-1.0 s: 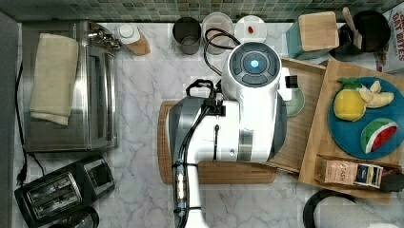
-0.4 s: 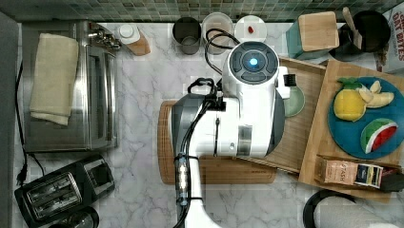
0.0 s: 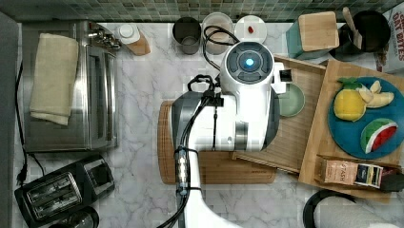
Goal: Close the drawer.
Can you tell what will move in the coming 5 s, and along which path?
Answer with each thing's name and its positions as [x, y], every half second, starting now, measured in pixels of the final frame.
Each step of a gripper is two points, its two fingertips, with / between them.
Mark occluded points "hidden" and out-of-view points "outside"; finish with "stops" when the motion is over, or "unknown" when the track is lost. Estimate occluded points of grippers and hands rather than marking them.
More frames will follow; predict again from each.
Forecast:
wooden drawer with black handle: [281, 113] [281, 113] [281, 113] [281, 113] [281, 113] [281, 113] [281, 113] [288, 114] [300, 118] [318, 122] [335, 126]
small green bowl: [287, 100] [287, 100] [287, 100] [287, 100] [287, 100] [287, 100] [287, 100] [294, 102] [305, 105] [317, 107] hidden
robot gripper: [234, 101]/[234, 107] [226, 99]/[226, 105] [219, 97]/[219, 103] [214, 95]/[214, 101] [210, 94]/[208, 100] [213, 97]/[211, 103] [220, 101]/[218, 106] [233, 105]/[231, 110] [248, 108]/[246, 113] [268, 111]/[265, 116] [286, 115]/[284, 120]

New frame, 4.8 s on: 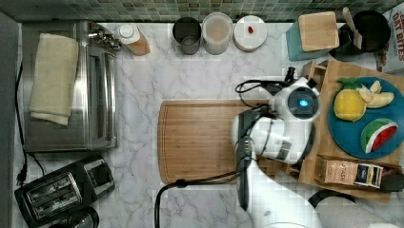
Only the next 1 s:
wooden drawer with black handle: [333, 126] [338, 127] [343, 129]

